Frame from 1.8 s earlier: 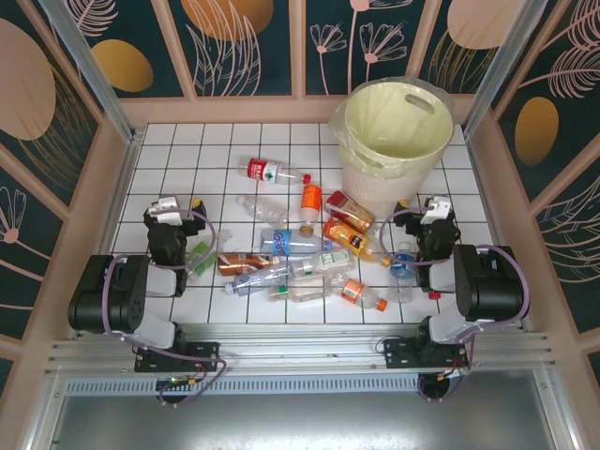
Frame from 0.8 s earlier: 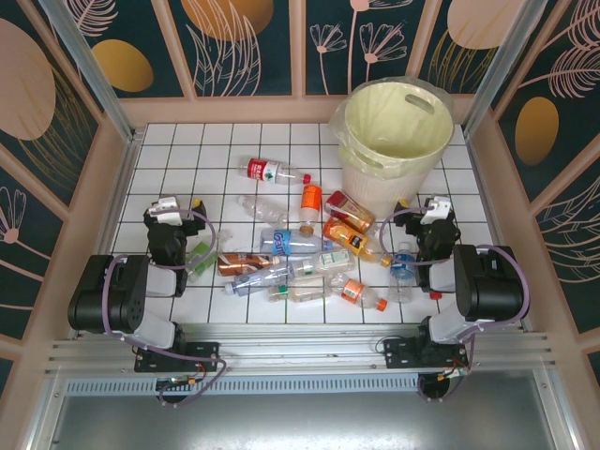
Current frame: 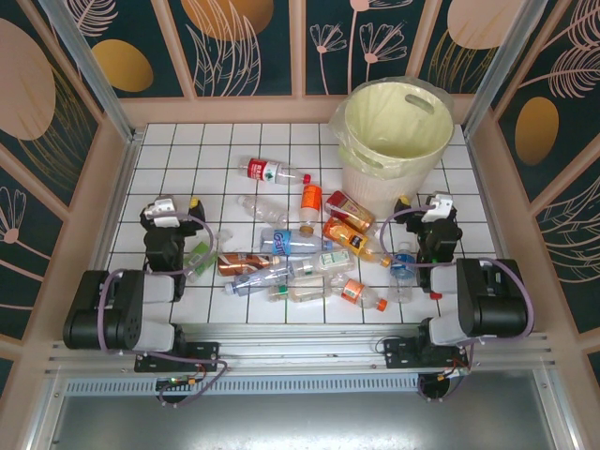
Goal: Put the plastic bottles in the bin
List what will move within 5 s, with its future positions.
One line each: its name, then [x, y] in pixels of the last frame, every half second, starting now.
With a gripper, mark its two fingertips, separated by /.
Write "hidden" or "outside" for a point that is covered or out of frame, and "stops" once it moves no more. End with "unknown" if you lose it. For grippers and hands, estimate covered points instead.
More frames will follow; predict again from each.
clear cola bottle with red label and red cap: [429, 263] [429, 263] [429, 263] [429, 263] [429, 263] [433, 262] [437, 259] [436, 253] [443, 235] [437, 210] [432, 166]
robot's left gripper: [158, 204]/[192, 199] [153, 190]/[186, 182] [208, 185]/[231, 182] [241, 194]/[257, 198] [242, 197]/[258, 200] [243, 197]/[258, 201] [244, 198]/[259, 201] [245, 199]/[260, 203] [249, 201]/[264, 204] [272, 200]/[287, 209] [284, 182]/[297, 202]
robot's right gripper: [406, 197]/[438, 201] [410, 194]/[443, 203] [420, 209]/[447, 227] [410, 227]/[437, 245] [415, 234]/[441, 253] [424, 234]/[446, 252] [434, 229]/[453, 246] [440, 228]/[455, 240] [460, 204]/[475, 216] [453, 172]/[470, 181] [429, 136]/[449, 141]

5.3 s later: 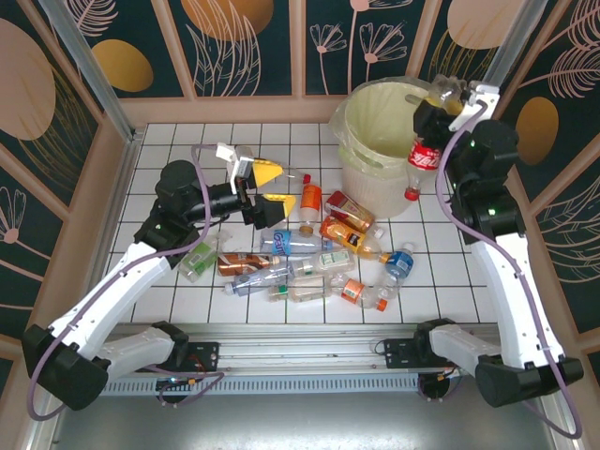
clear cola bottle with red label and red cap: [429, 137] [418, 104] [413, 100] [409, 96] [399, 107] [397, 129] [395, 141] [389, 150] [383, 157] stops
robot's left gripper: [282, 171]/[295, 197] [280, 175]/[294, 202] [281, 176]/[295, 203] [280, 176]/[294, 203] [279, 175]/[294, 202] [279, 175]/[294, 202] [279, 176]/[294, 203] [279, 177]/[294, 204] [279, 177]/[294, 204] [284, 187]/[296, 215] [285, 188]/[296, 217]
robot's right gripper: [427, 100]/[448, 103] [414, 67]/[435, 68] [419, 83]/[441, 84] [404, 59]/[423, 60] [386, 72]/[404, 72] [383, 105]/[399, 105] [379, 121]/[394, 120] [374, 129]/[395, 128] [375, 126]/[400, 124] [390, 127]/[418, 126] [366, 197]/[387, 196]

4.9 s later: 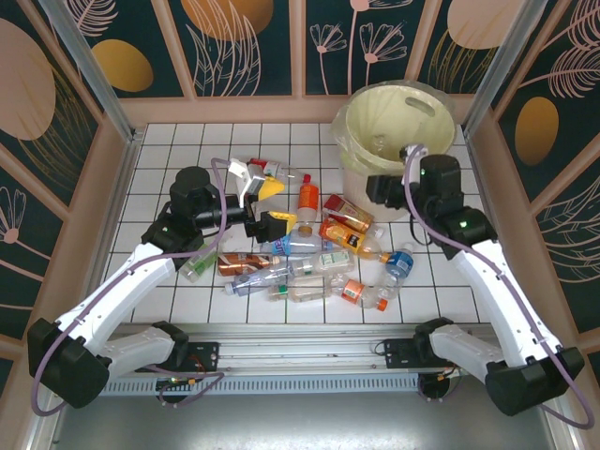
clear bottle with orange label and orange cap: [356, 292] [356, 292] [356, 292] [355, 294] [352, 299] [350, 301] [350, 300] [350, 277] [345, 224] [346, 168] [374, 109]
robot's left gripper: [285, 188]/[296, 217] [284, 188]/[295, 217] [288, 193]/[297, 222] [286, 192]/[295, 222] [286, 191]/[295, 221] [286, 191]/[294, 221] [285, 190]/[294, 221] [285, 190]/[295, 220] [283, 189]/[294, 218] [275, 179]/[288, 210] [273, 177]/[287, 208]
robot's right gripper: [371, 179]/[394, 179] [345, 246]/[364, 244] [335, 279]/[357, 274] [336, 286]/[358, 281] [333, 292]/[357, 286] [336, 296]/[359, 290] [338, 294]/[358, 288] [341, 282]/[360, 276] [327, 227]/[346, 221] [330, 156]/[352, 150] [365, 90]/[388, 89]

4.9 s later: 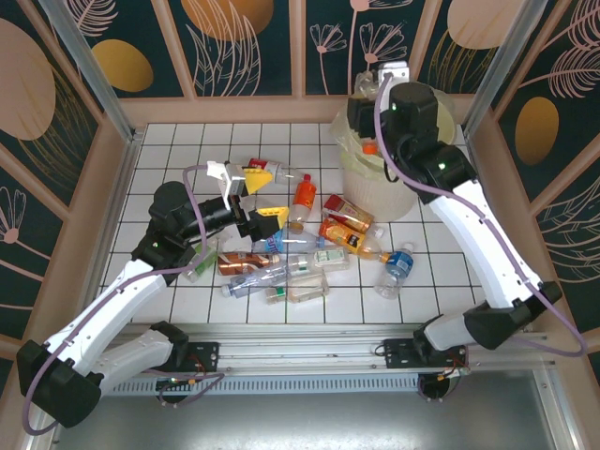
clear bottle with orange label and orange cap: [367, 112] [400, 95] [385, 118] [378, 136] [378, 146] hidden hidden hidden hidden hidden hidden
robot's left gripper: [273, 177]/[288, 208] [273, 178]/[288, 209] [274, 180]/[288, 211] [274, 183]/[288, 213] [275, 184]/[289, 214] [276, 185]/[290, 214] [276, 185]/[290, 214] [278, 186]/[291, 217] [281, 189]/[292, 218] [279, 189]/[292, 221] [256, 195]/[272, 232]
robot's right gripper: [357, 100]/[380, 97] [391, 83]/[412, 85] [375, 105]/[392, 106] [364, 131]/[379, 132] [363, 145]/[379, 147] [361, 142]/[381, 146] [372, 125]/[396, 127] [377, 125]/[400, 126] [337, 198]/[356, 192] [319, 259]/[337, 249] [301, 284]/[316, 266]

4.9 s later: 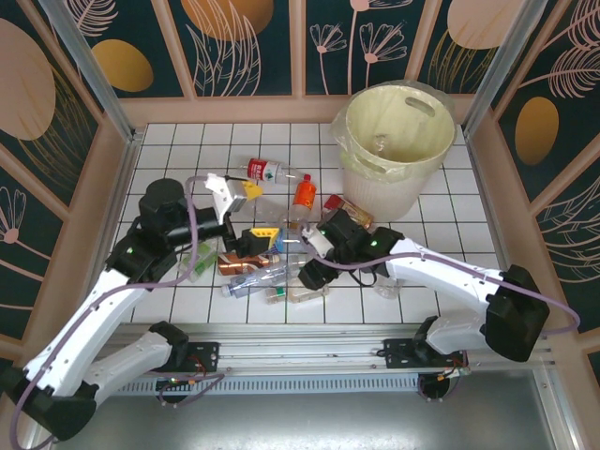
clear square bottle with green neck band: [298, 290] [298, 290] [298, 290] [299, 290] [301, 292] [304, 293] [307, 292] [319, 265] [333, 224] [347, 168] [370, 129]
robot's left gripper: [263, 192]/[278, 228] [240, 211]/[259, 246] [242, 214]/[261, 247] [242, 211]/[261, 245] [243, 211]/[261, 245] [243, 210]/[262, 244] [245, 207]/[263, 241] [260, 198]/[274, 232] [277, 184]/[288, 217] [289, 177]/[296, 206] [287, 180]/[296, 204]
robot's right gripper: [304, 278]/[321, 262] [295, 296]/[308, 273] [291, 301]/[302, 276] [293, 300]/[305, 274] [297, 307]/[309, 281] [302, 305]/[312, 284] [303, 302]/[312, 284] [310, 278]/[323, 263] [320, 236]/[335, 225] [332, 172]/[351, 161] [358, 120]/[381, 113]

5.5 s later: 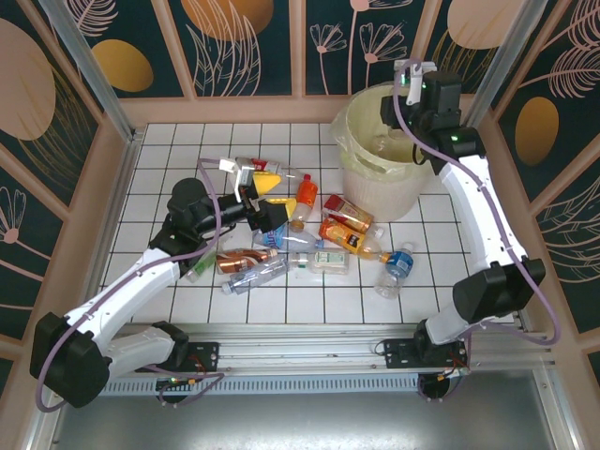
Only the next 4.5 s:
clear square bottle with green neck band: [398, 105] [387, 120] [380, 129] [379, 144] hidden hidden hidden hidden hidden hidden
robot's left gripper: [281, 179]/[295, 200] [279, 178]/[295, 200] [280, 180]/[296, 201] [280, 180]/[296, 201] [281, 180]/[297, 204] [279, 183]/[295, 209] [278, 186]/[293, 217] [277, 190]/[291, 222] [266, 185]/[282, 221] [269, 187]/[283, 223]
robot's right gripper: [388, 102]/[410, 101] [374, 125]/[391, 126] [366, 136]/[382, 138] [363, 141]/[383, 144] [366, 133]/[387, 136] [381, 123]/[404, 123] [336, 202]/[358, 193] [320, 254]/[339, 241] [316, 268]/[336, 249] [316, 272]/[334, 251]

